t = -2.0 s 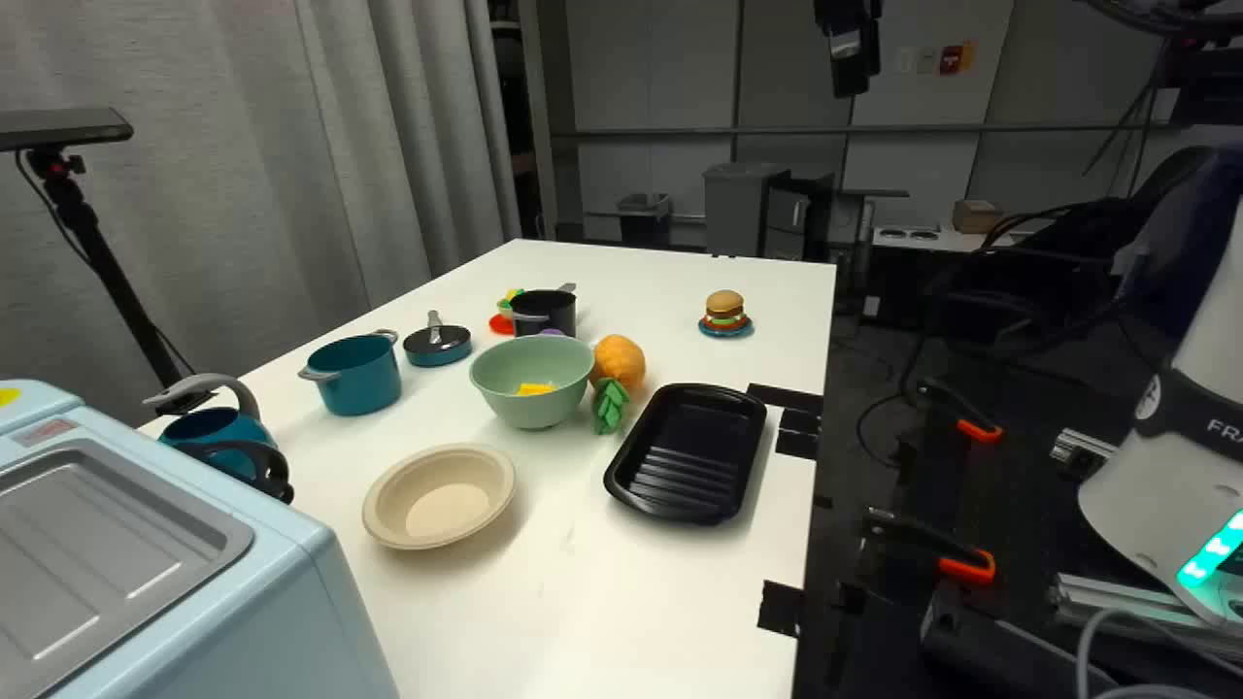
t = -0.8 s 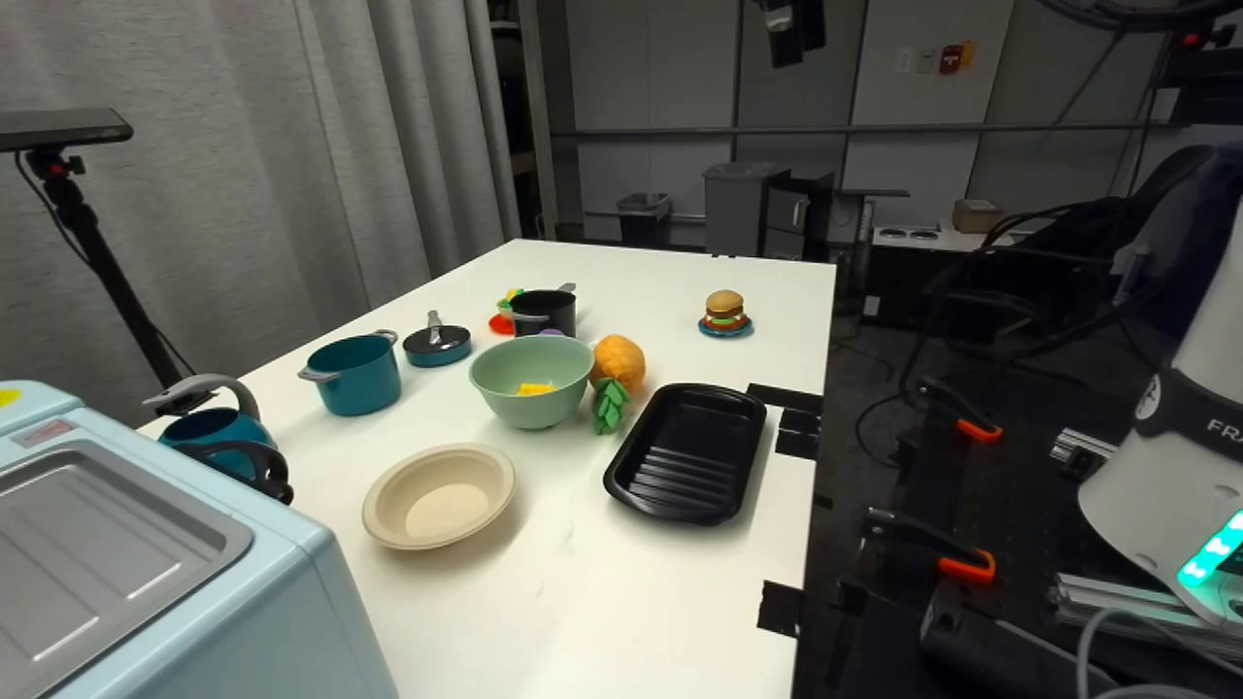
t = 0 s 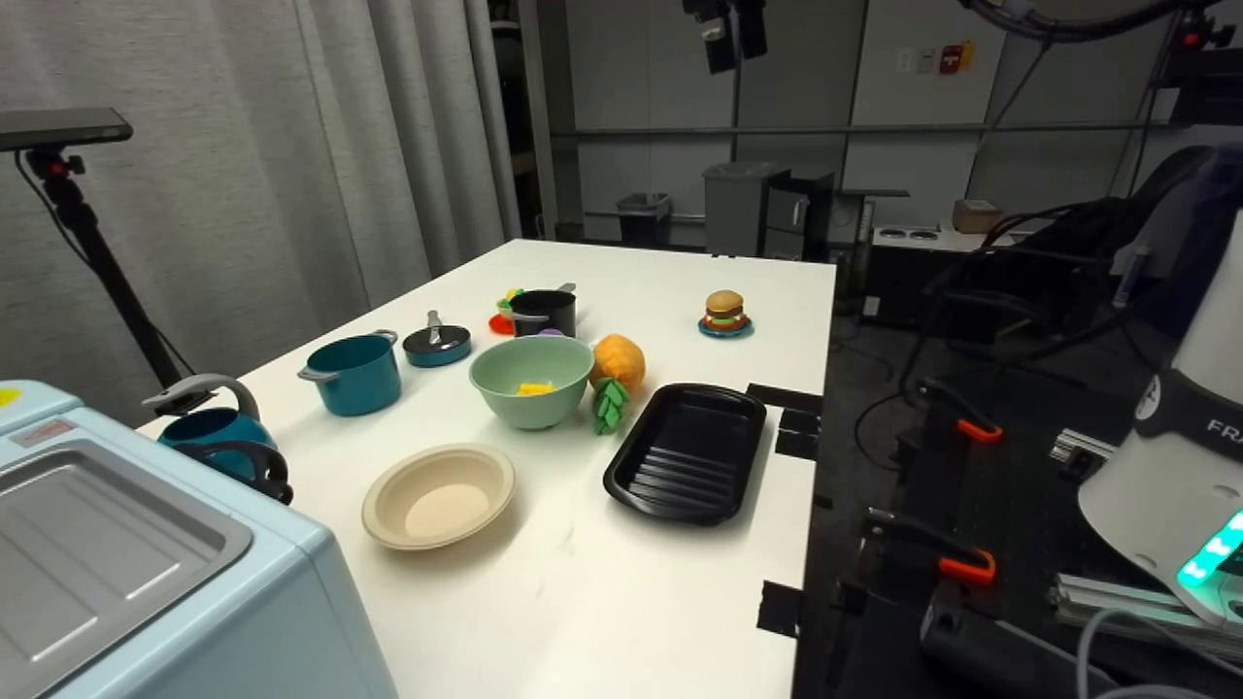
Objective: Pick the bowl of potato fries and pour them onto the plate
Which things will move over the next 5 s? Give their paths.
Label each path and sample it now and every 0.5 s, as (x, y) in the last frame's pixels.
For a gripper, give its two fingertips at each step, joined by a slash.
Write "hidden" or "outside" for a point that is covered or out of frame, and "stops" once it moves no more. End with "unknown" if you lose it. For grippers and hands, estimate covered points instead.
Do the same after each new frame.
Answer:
gripper: (755, 55)/(725, 70) (673, 134)/(639, 153) (629, 191)/(593, 213) (620, 190)/(583, 211) (612, 226)/(576, 249) (585, 269)/(550, 294) (570, 294)/(534, 321) (575, 322)/(542, 349) (575, 332)/(541, 361) (565, 343)/(532, 370) (556, 352)/(543, 363)

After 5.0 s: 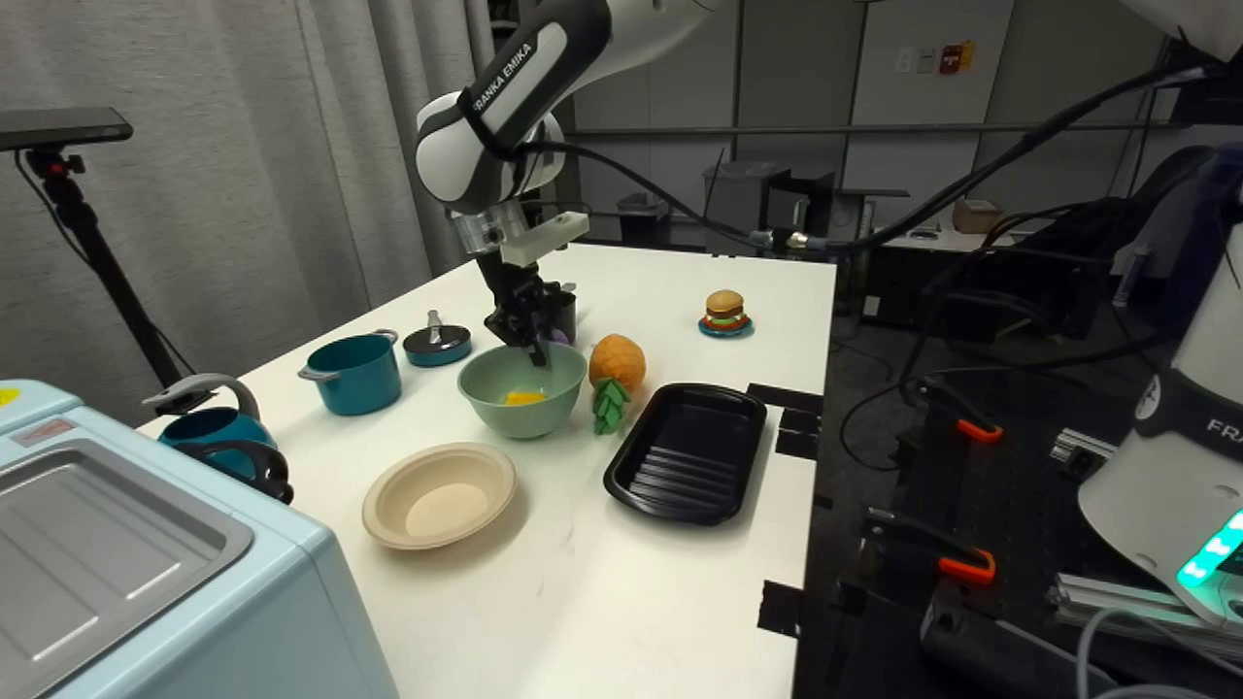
green bowl: (522, 388) (494, 382) (484, 373) (448, 345) (423, 336) (411, 347) (398, 350) (396, 353) (411, 360) stops
pile of yellow fries: (524, 402) (493, 396) (484, 390) (448, 364) (426, 358) (418, 375) (408, 382) (408, 388) (420, 395) stops
single yellow fry: (530, 404) (498, 400) (488, 396) (450, 371) (426, 368) (412, 390) (397, 400) (396, 407) (411, 415) stops
gripper: (556, 352)/(543, 363) (542, 348)/(539, 351) (533, 340)/(529, 342) (500, 306)/(496, 308) (478, 300)/(473, 302) (463, 307)/(460, 311) (439, 299)/(435, 304) (431, 297)/(428, 302) (440, 295)/(438, 302) stops

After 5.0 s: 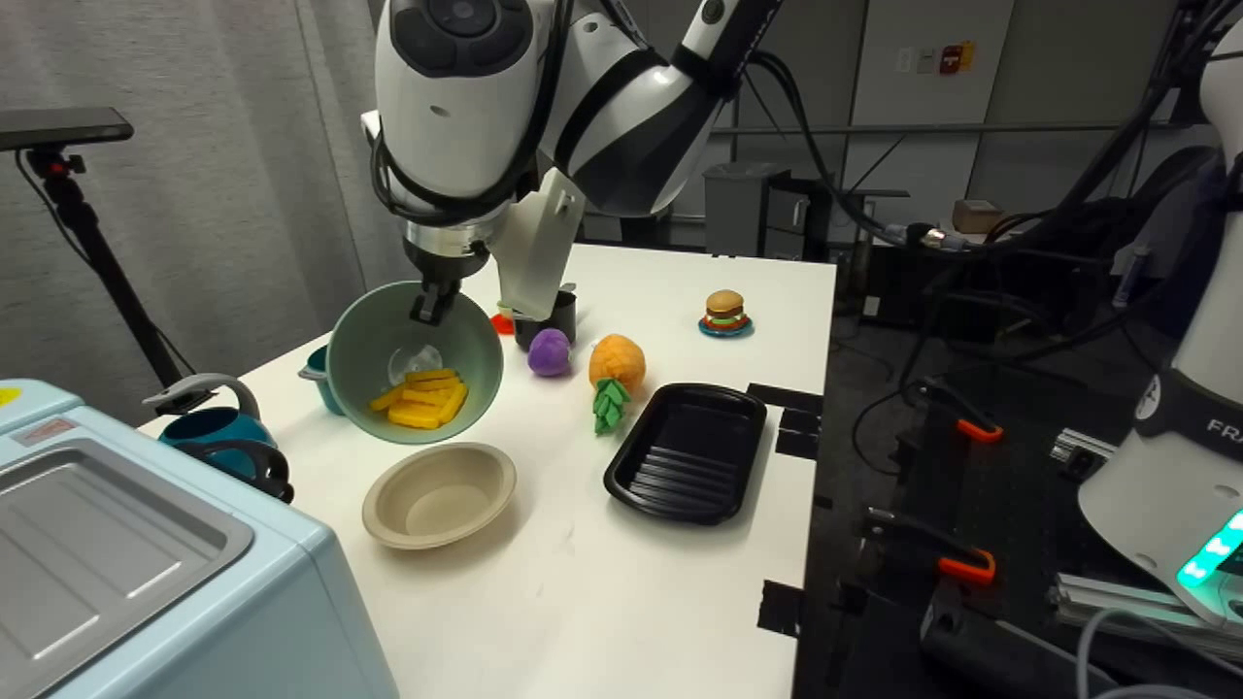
green bowl: (414, 363) (414, 370) (385, 379) (373, 371) (391, 374) (405, 369) (405, 354) (403, 338) (401, 321) (414, 282) (436, 271)
pile of yellow fries: (420, 400) (420, 405) (392, 415) (382, 410) (401, 414) (416, 412) (423, 425) (434, 458) (444, 492) (449, 505) (449, 505)
single yellow fry: (414, 419) (414, 426) (386, 439) (378, 433) (399, 436) (429, 450) (480, 474) (553, 503) (625, 532) (655, 544) (655, 544)
gripper: (443, 297)/(440, 303) (443, 303)/(440, 309) (413, 309)/(411, 316) (392, 295)/(390, 302) (417, 302)/(414, 310) (429, 294)/(427, 302) (417, 277)/(415, 285) (411, 266)/(409, 274) (415, 256)/(413, 265) (447, 216)/(444, 223) (483, 226)/(478, 230)

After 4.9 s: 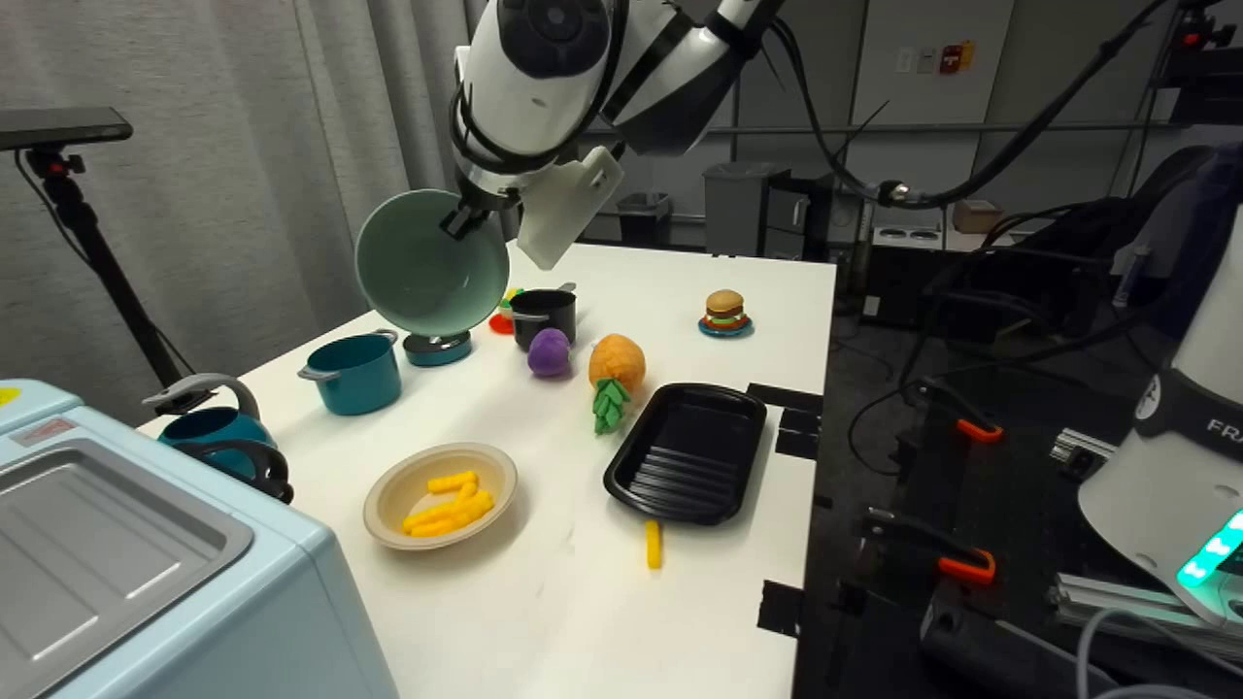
green bowl: (431, 262) (448, 295) (476, 317) (458, 327) (454, 342) (485, 355) (490, 362) (491, 372) (498, 381) (477, 403) (467, 411)
pile of yellow fries: (449, 505) (449, 505) (449, 505) (449, 505) (449, 505) (449, 505) (449, 505) (449, 505) (449, 505) (443, 519) (441, 532)
beige plate: (439, 495) (439, 495) (439, 495) (439, 495) (439, 495) (439, 495) (439, 495) (439, 495) (439, 495) (433, 510) (427, 522)
gripper: (474, 218)/(470, 222) (500, 267)/(495, 270) (529, 299)/(524, 301) (518, 311)/(512, 312) (518, 323)/(513, 325) (547, 334)/(542, 336) (547, 343)/(542, 344) (551, 349)/(545, 351) (556, 352)/(551, 353) (538, 379)/(533, 381) (548, 394)/(526, 404)

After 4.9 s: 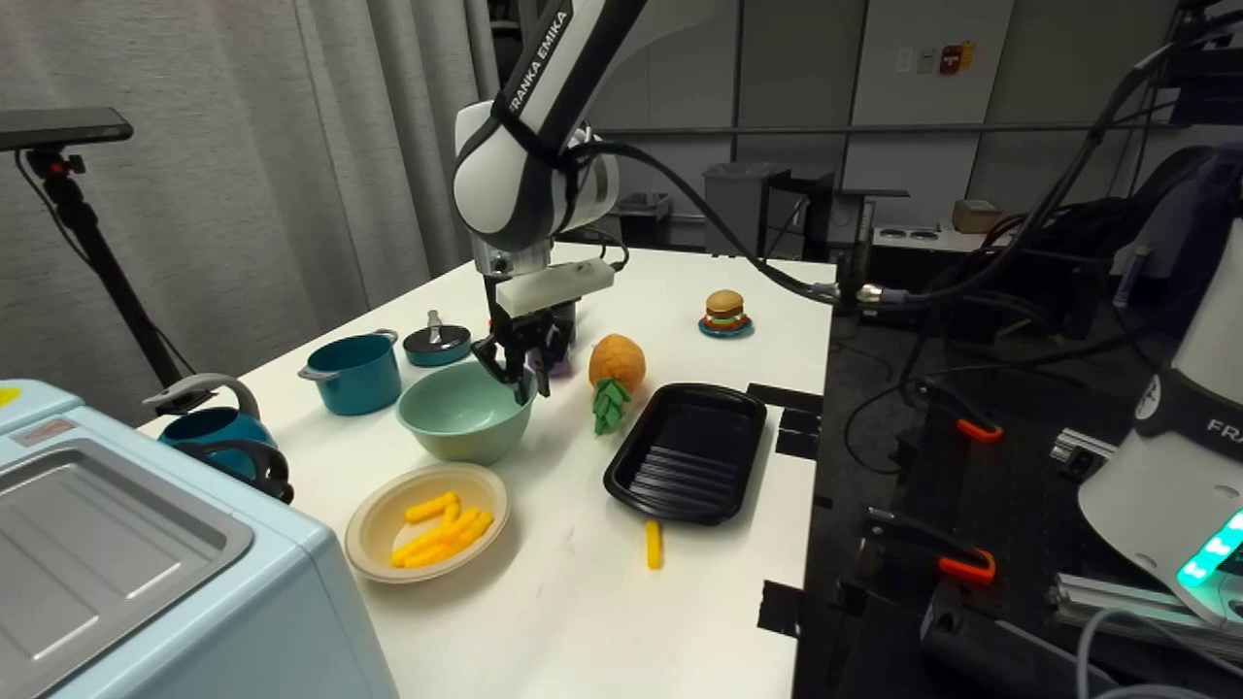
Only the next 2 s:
gripper: (543, 392)/(525, 400) (568, 385)/(521, 406) (543, 348)/(488, 365) (526, 307)/(467, 322) (525, 294)/(466, 310)

